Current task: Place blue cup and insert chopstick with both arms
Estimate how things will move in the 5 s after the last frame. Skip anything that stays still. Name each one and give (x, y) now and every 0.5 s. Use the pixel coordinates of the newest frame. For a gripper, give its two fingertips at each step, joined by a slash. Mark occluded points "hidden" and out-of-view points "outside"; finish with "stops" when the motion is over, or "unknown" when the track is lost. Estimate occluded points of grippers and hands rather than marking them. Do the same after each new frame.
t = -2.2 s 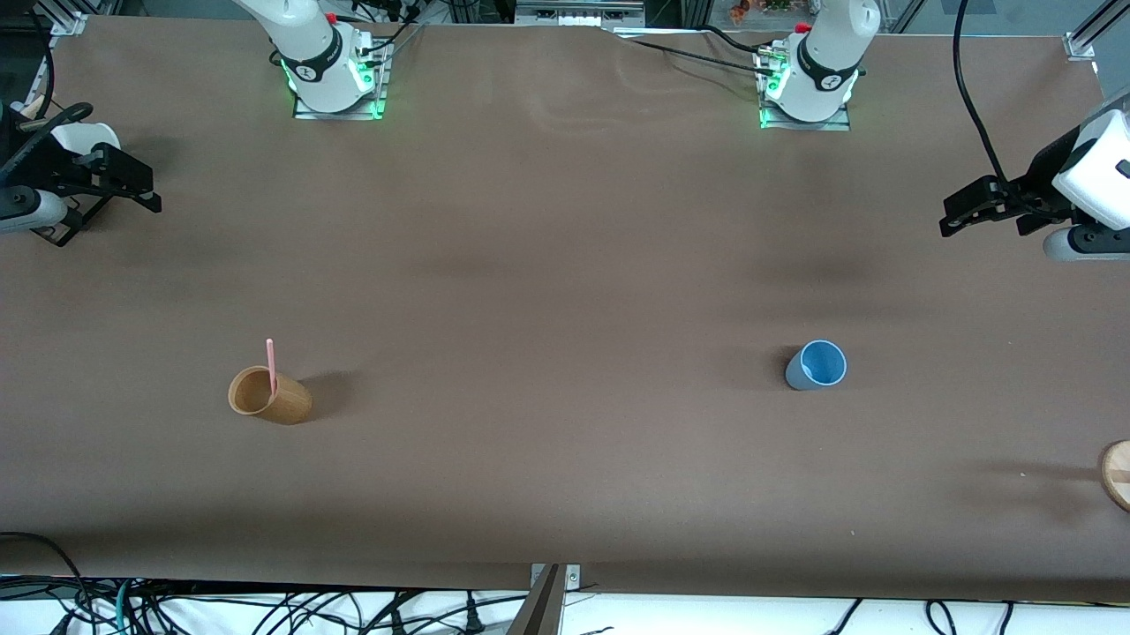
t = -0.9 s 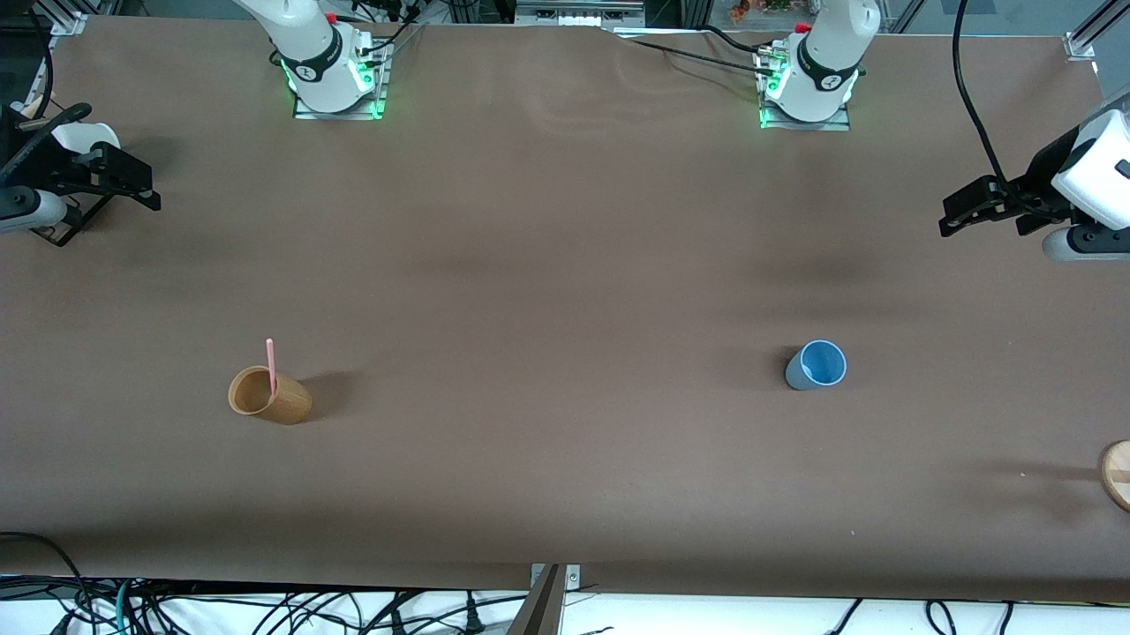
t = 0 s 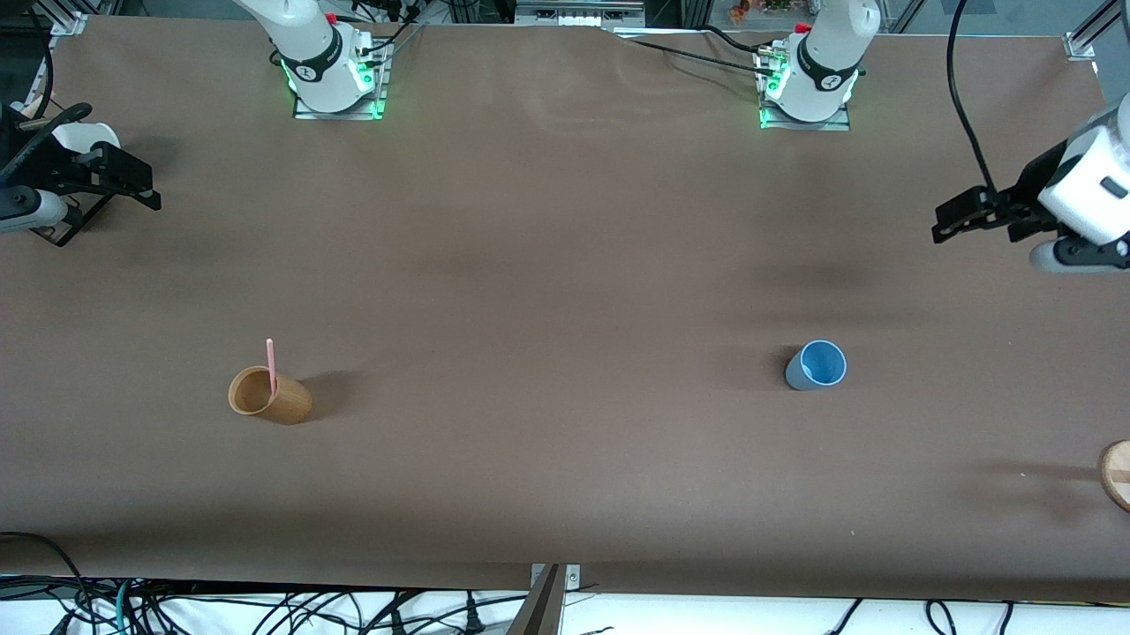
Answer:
blue cup: (816, 365) (816, 365) (816, 365) (816, 365) (816, 365) (816, 365) (816, 365) (802, 362) (698, 342) (588, 314) hidden
robot's left gripper: (937, 235)/(1007, 234) (911, 279)/(975, 278) (849, 342)/(906, 342) (828, 363)/(879, 364) (826, 362)/(877, 363) (816, 362)/(864, 363) (823, 365)/(849, 365) (837, 366)/(840, 366) (715, 349)/(718, 349) (573, 304)/(576, 304) (550, 304)/(561, 304)
robot's right gripper: (82, 219)/(155, 205) (81, 219)/(154, 204) (67, 218)/(140, 205) (60, 217)/(133, 205) (67, 235)/(139, 223) (87, 256)/(156, 243) (110, 283)/(176, 261) (144, 314)/(203, 283) (193, 352)/(236, 308) (241, 380)/(273, 332) (253, 393)/(280, 346)

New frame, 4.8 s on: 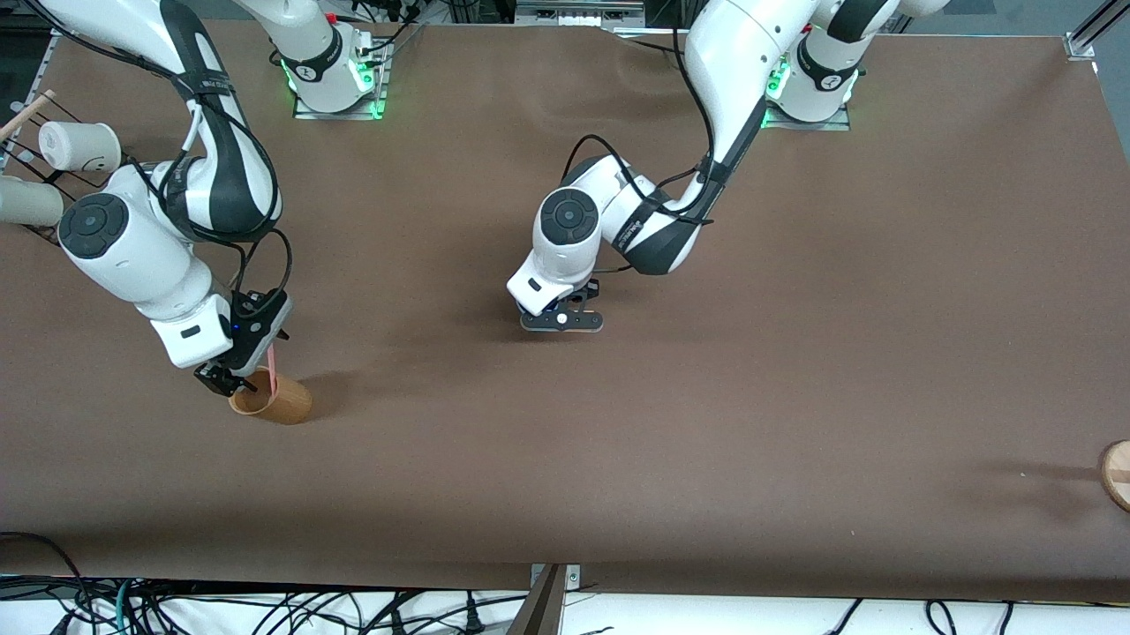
pink chopstick: (272, 372) (272, 372) (272, 373) (272, 374) (267, 370) (245, 356) (258, 333) (321, 308) (412, 302) (504, 295) (526, 293)
robot's left gripper: (556, 301)/(559, 301) (539, 302)/(570, 302) (623, 323)/(683, 322) (809, 337)/(872, 323) (946, 275)/(1013, 270) (966, 242)/(1036, 241) (959, 235)/(1029, 238) stops
robot's right gripper: (250, 389)/(279, 341) (257, 393)/(281, 350) (266, 385)/(278, 363) (269, 378)/(272, 372) (261, 378)/(263, 374) (224, 352)/(228, 347) (242, 336)/(246, 331) (308, 303)/(312, 298) (443, 319)/(447, 314) (500, 299)/(504, 295) (518, 296)/(521, 292)

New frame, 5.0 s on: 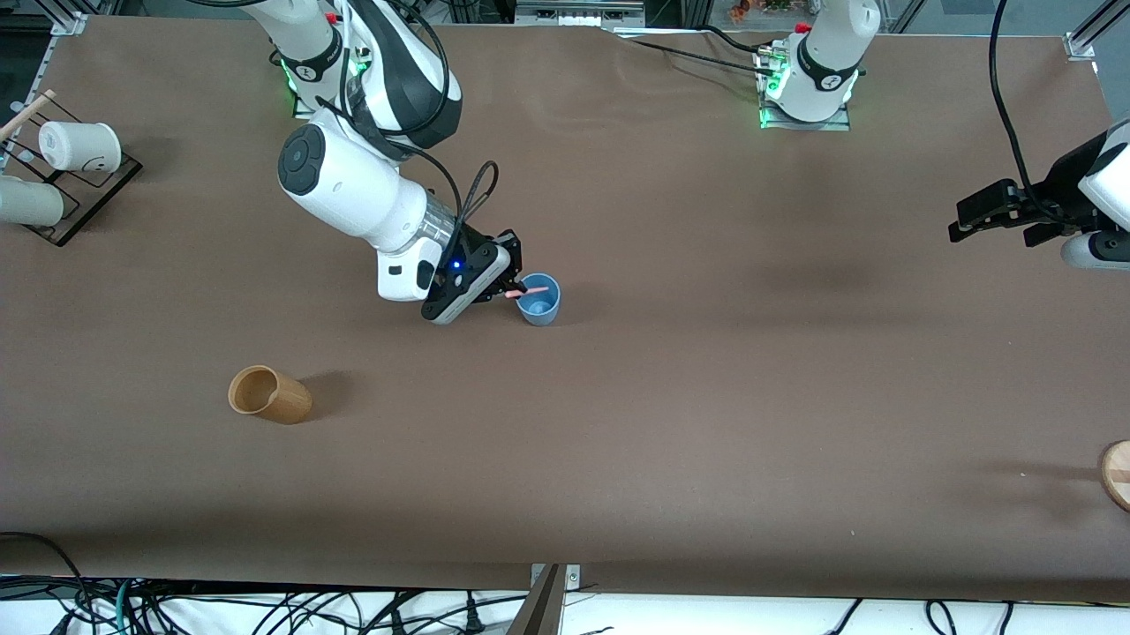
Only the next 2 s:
robot's right gripper: (518, 295)/(521, 292) (515, 297)/(518, 294) (509, 302)/(528, 285) (421, 287)/(468, 247) (246, 274)/(299, 245)

